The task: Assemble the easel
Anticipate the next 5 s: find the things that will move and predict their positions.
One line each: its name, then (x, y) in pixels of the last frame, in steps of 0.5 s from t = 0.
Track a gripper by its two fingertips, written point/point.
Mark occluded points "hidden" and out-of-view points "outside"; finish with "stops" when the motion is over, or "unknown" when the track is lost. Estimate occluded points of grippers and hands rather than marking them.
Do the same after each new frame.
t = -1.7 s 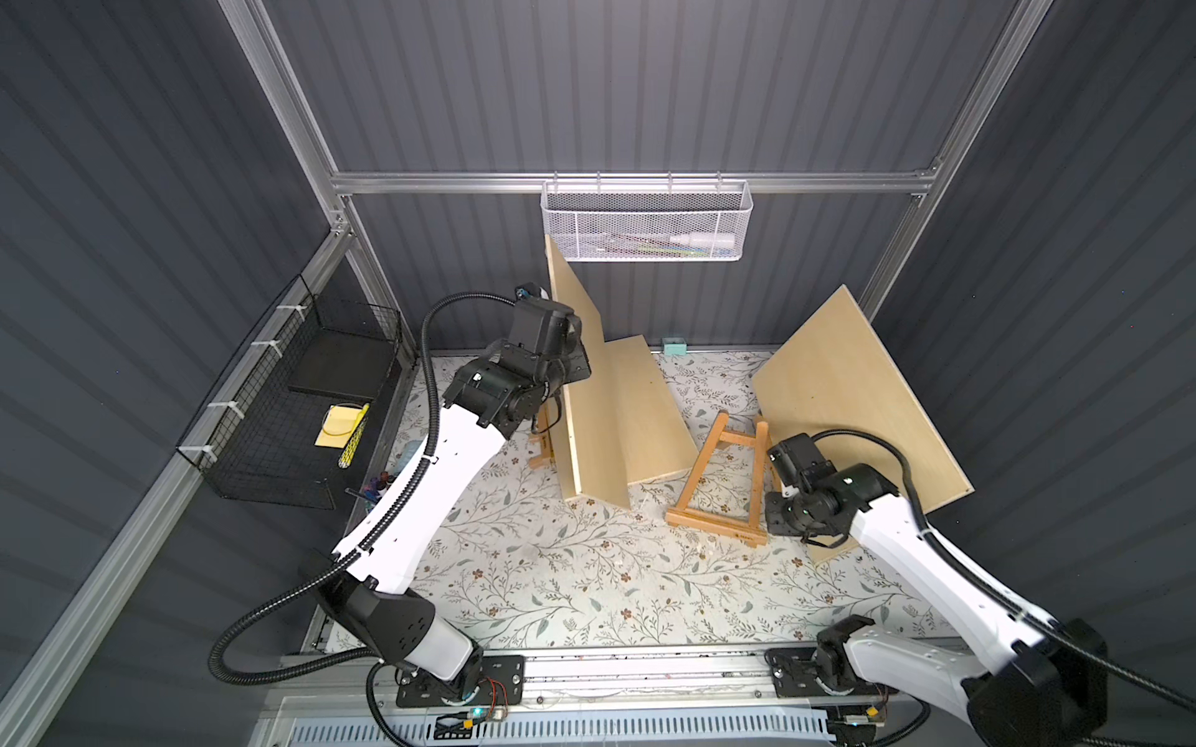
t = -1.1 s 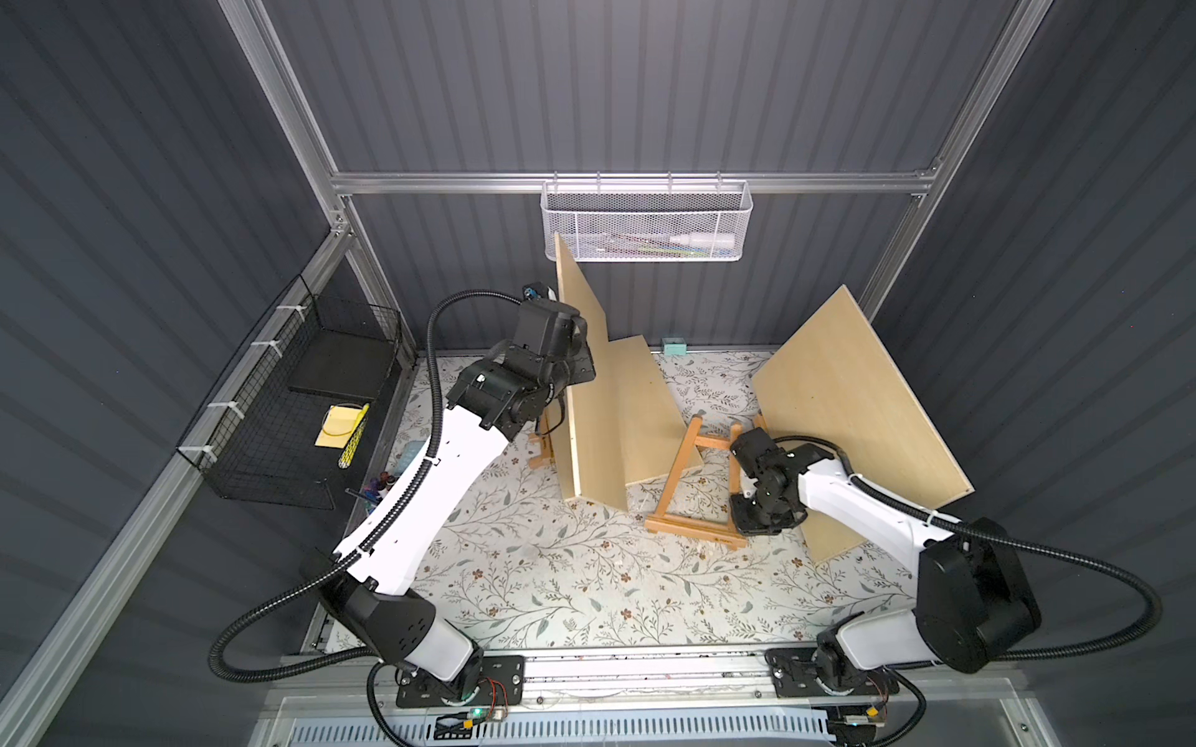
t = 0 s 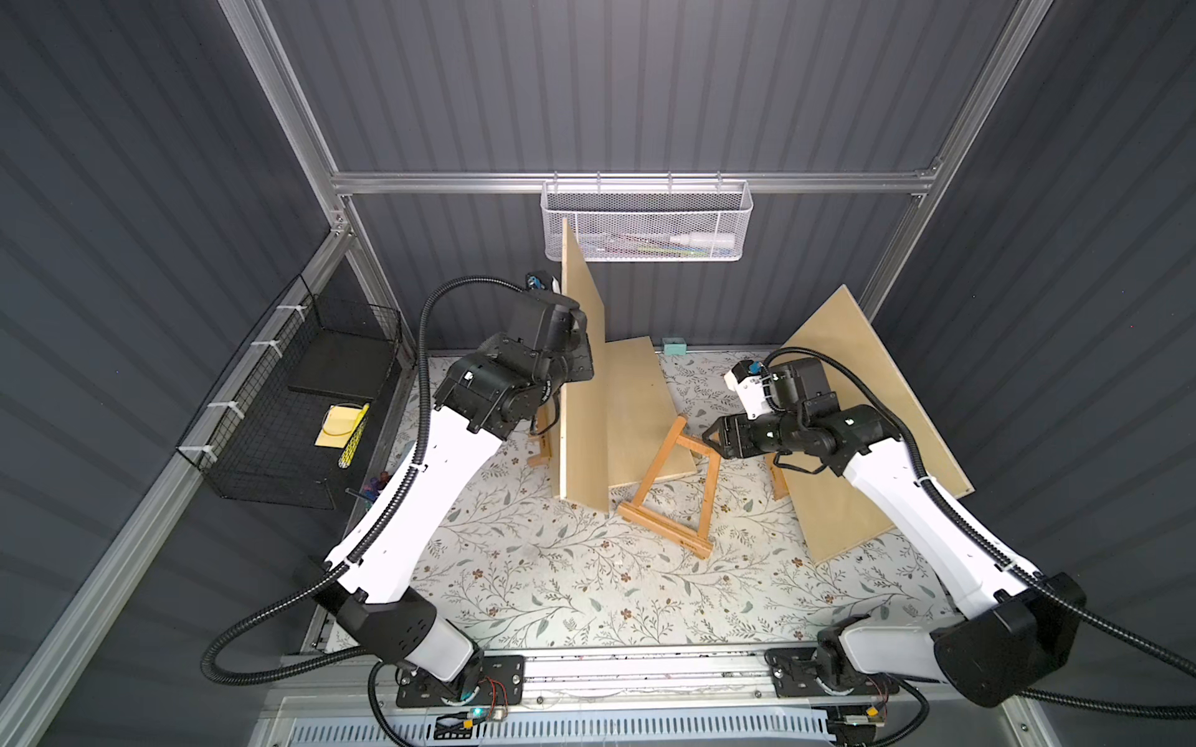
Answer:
light plywood board: (585, 383) (582, 383) (584, 385) (620, 399) (624, 393) (600, 375) stops
light plywood board: (622, 413) (622, 413) (622, 413) (617, 414) (610, 413) (609, 413) (609, 413) (596, 411) (547, 415) (508, 422) (508, 422)
small wooden easel frame: (678, 491) (678, 491) (700, 489) (709, 484) (679, 477) (717, 487) (744, 469) (706, 438) (670, 434) (686, 434) (731, 428)
small wooden easel frame: (581, 430) (581, 430) (581, 430) hidden hidden hidden hidden hidden hidden (490, 418) (490, 418)
robot's left gripper: (568, 343)/(572, 343) (566, 343)/(570, 342) (568, 344)/(572, 343) (608, 360)/(612, 360) (613, 363)/(618, 362) (598, 355)/(603, 355) stops
robot's right gripper: (703, 438)/(730, 433) (700, 439)/(711, 439) (743, 441)/(753, 441) (748, 438)/(758, 440) (706, 419)/(715, 419) (737, 441)/(745, 440) (765, 418)/(773, 418) (726, 386)/(733, 386) (658, 397)/(664, 397) (768, 366)/(775, 368) (773, 379)/(778, 382)

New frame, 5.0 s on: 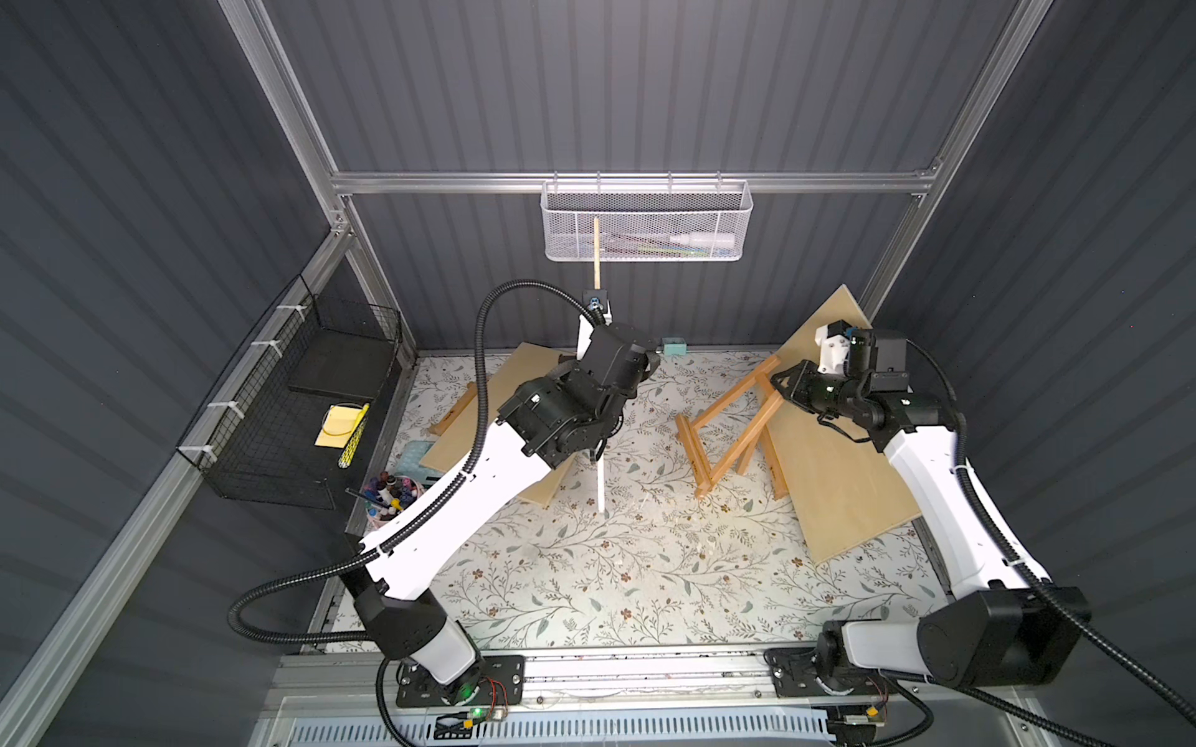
light plywood board: (598, 370) (598, 364) (613, 377) (642, 397) (657, 416) (675, 439) (684, 443) (735, 453) (746, 446) stops
small wooden easel frame: (731, 428) (725, 439) (711, 448) stops
robot's left gripper: (597, 350)/(602, 350) (597, 347)/(602, 347) (613, 351)/(618, 351) (639, 378)/(644, 378) (652, 386)/(657, 385) (668, 399)/(672, 399) (671, 386)/(703, 380) (717, 369)/(757, 365) (618, 352)/(663, 340) (559, 400)/(597, 404) (564, 431)/(594, 448)
robot's right gripper: (773, 379)/(778, 382) (752, 395)/(759, 397) (732, 414)/(739, 415) (708, 434)/(738, 439) (728, 395)/(769, 401) (737, 399)/(781, 404) (743, 400)/(788, 405) (763, 386)/(810, 393) (757, 371)/(805, 370) (665, 394)/(701, 382) (676, 381)/(713, 368)

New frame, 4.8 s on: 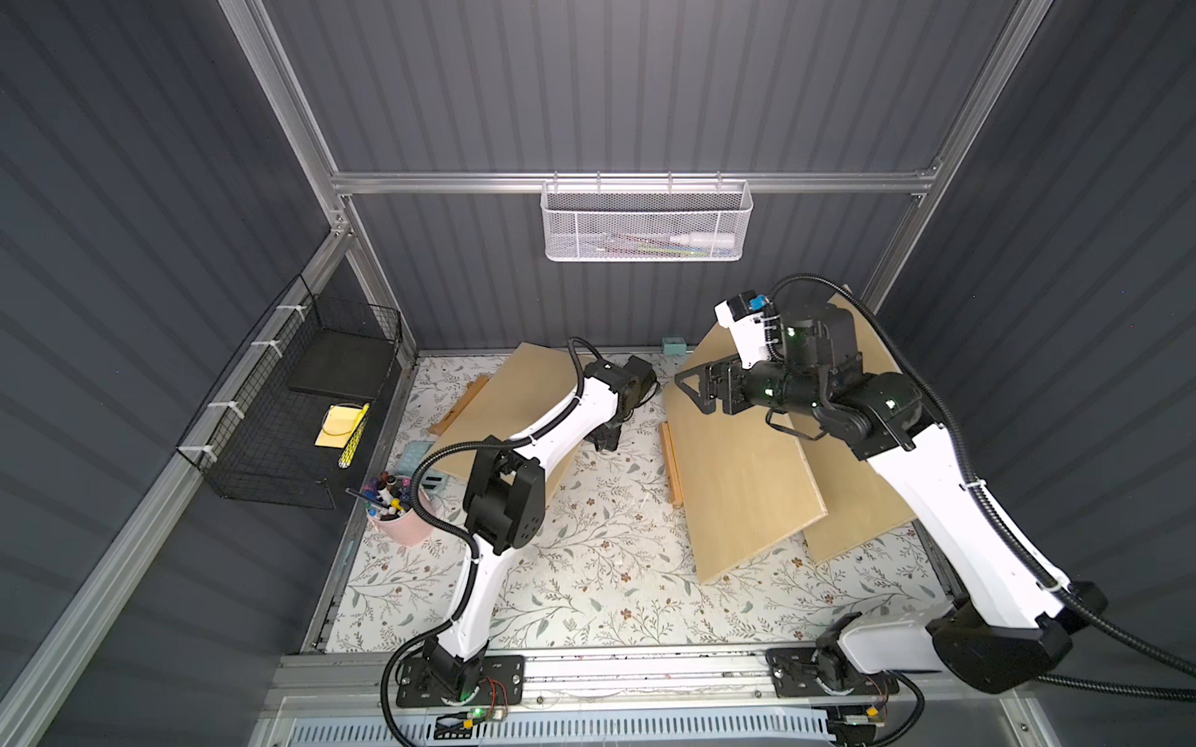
light plywood board: (521, 420) (521, 420) (521, 419) (533, 403) (546, 391) (542, 392) (487, 365) (469, 354) (474, 354) (482, 353) (485, 353)
robot's left gripper: (561, 425)/(594, 440) (558, 445)/(581, 463) (549, 450)/(560, 461) (551, 441)/(560, 449) (569, 374)/(577, 376) (542, 361)/(547, 361) (476, 349)/(481, 349) (472, 345)/(477, 345) (477, 347)/(482, 347) (486, 344)/(492, 344) (490, 343)/(495, 343)
robot's right gripper: (676, 380)/(713, 367) (672, 384)/(707, 370) (670, 385)/(706, 371) (670, 386)/(706, 372) (668, 384)/(706, 370) (611, 416)/(648, 401) (539, 453)/(578, 429) (555, 462)/(594, 441) (585, 440)/(624, 420) (597, 447)/(638, 435) (619, 458)/(661, 452)

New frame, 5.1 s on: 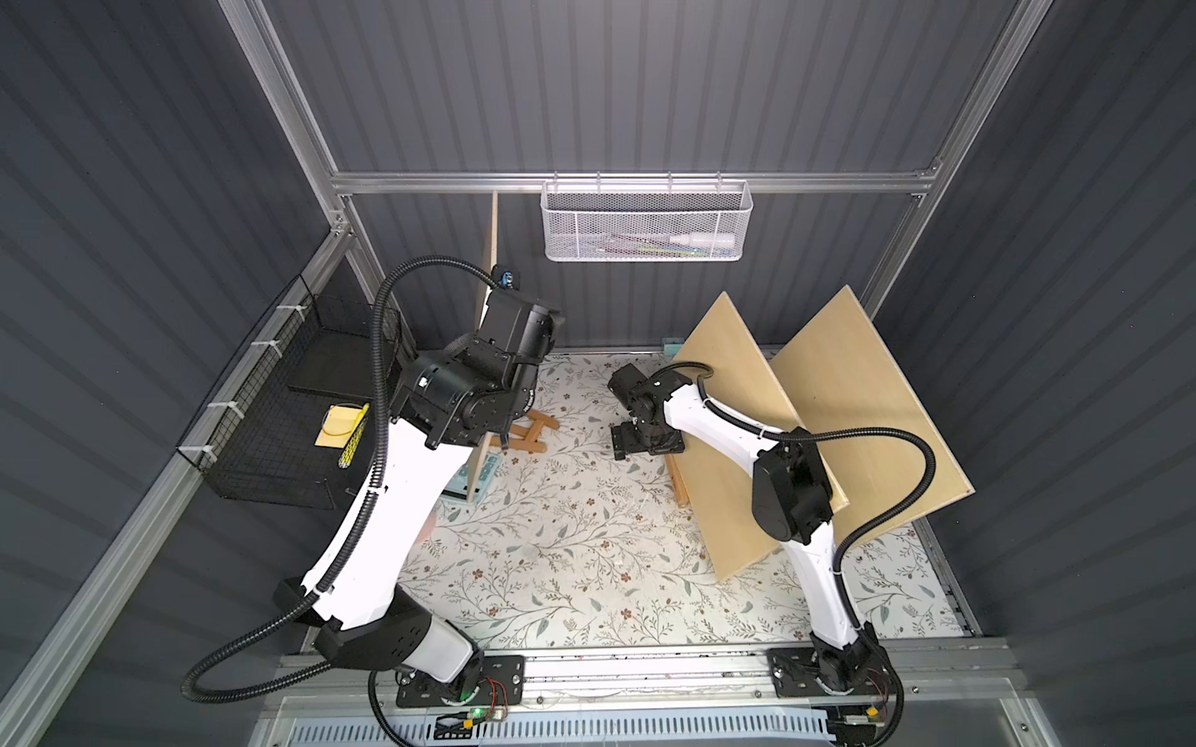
light plywood board: (486, 353) (487, 353) (488, 354) (482, 361) (479, 370) (483, 380) (488, 390) (493, 400) (506, 383) (529, 403) (527, 402)
small wooden easel frame: (490, 418) (490, 418) (490, 418) (490, 418) (490, 418) (501, 419) (515, 421) (529, 422) (581, 467) (602, 488) (613, 499)
robot's left gripper: (490, 341)/(496, 342) (491, 341)/(496, 341) (494, 341)/(499, 342) (484, 344)/(489, 345) (483, 354)/(488, 354) (488, 362)/(493, 363) (492, 373)/(497, 373) (495, 376)/(500, 376) (509, 357)/(514, 357) (530, 366)/(534, 366) (534, 380)/(539, 381)
robot's right gripper: (622, 456)/(664, 451) (638, 447)/(679, 440) (627, 437)/(668, 429) (551, 441)/(595, 420) (523, 451)/(558, 437) (517, 466)/(544, 454) (528, 462)/(539, 456) (550, 474)/(556, 469) (598, 461)/(604, 454) (630, 457)/(630, 455) (600, 472)/(609, 457)

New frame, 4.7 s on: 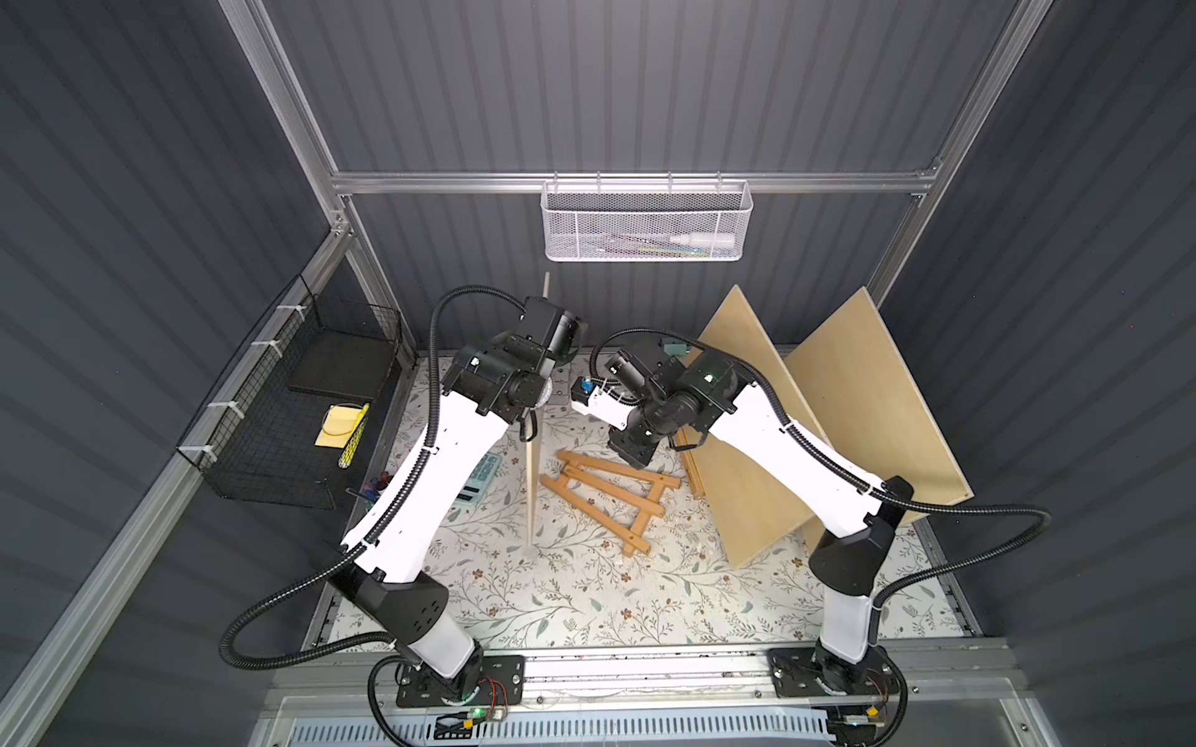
light plywood board: (538, 411) (520, 396) (491, 368) (491, 366) (494, 362) (495, 360) (493, 359) (528, 390) (541, 425) (540, 436) (558, 424)
small wooden easel frame: (611, 497) (615, 500) (615, 500) (609, 494) (586, 459) (577, 447) (581, 459) (583, 472) (588, 475) (588, 465) (601, 466)
robot's left gripper: (536, 377)/(541, 377) (516, 371)/(521, 371) (490, 356)/(495, 356) (491, 354)/(496, 354) (495, 349)/(500, 349) (492, 349)/(497, 349) (493, 347)/(498, 347) (522, 360)/(527, 361) (528, 390)/(533, 390) (527, 406)/(531, 407) (554, 403)/(558, 404)
robot's right gripper: (613, 449)/(613, 448) (593, 496)/(607, 476) (584, 490)/(595, 474) (589, 488)/(594, 481) (574, 405)/(579, 399) (559, 431)/(563, 425) (580, 448)/(585, 441) (590, 474)/(595, 467) (612, 500)/(623, 489) (633, 524)/(656, 503) (639, 501)/(665, 484)

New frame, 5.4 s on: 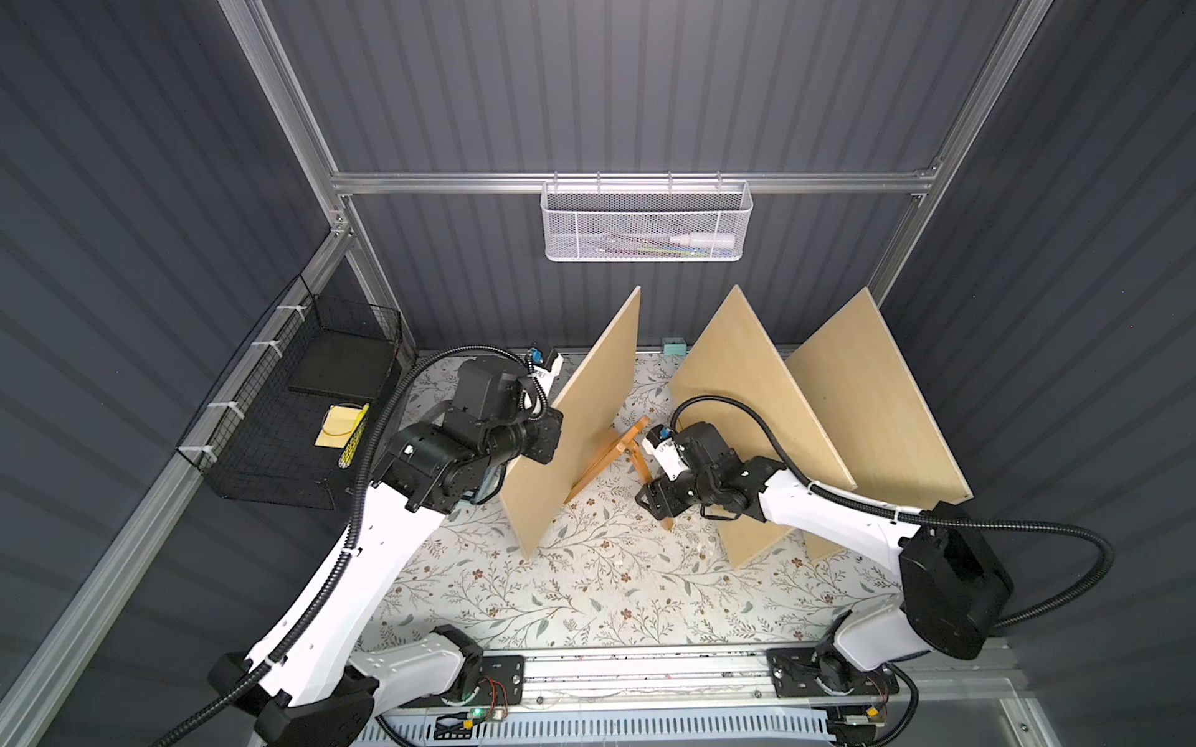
light plywood board: (570, 424) (571, 424) (561, 415) (556, 402) (563, 400) (579, 402) (597, 407) stops
small wooden easel frame: (613, 469) (609, 454) (597, 431) (595, 415) (598, 415) (602, 418) (606, 426) stops
robot's left gripper: (555, 414)/(559, 415) (562, 421)/(566, 423) (539, 407)/(543, 408) (539, 397)/(544, 396) (545, 392)/(550, 392) (560, 387)/(595, 390) (554, 378)/(612, 384) (519, 343)/(582, 341) (519, 345)/(582, 345) (476, 357)/(531, 345) (476, 362)/(530, 348)
robot's right gripper: (637, 499)/(663, 484) (630, 488)/(656, 474) (593, 438)/(619, 426) (610, 427)/(638, 414) (619, 391)/(655, 377) (636, 374)/(675, 360) (662, 360)/(707, 346) (801, 329)/(849, 346) (801, 380)/(806, 383) (766, 416)/(771, 420) (738, 426)/(743, 429)

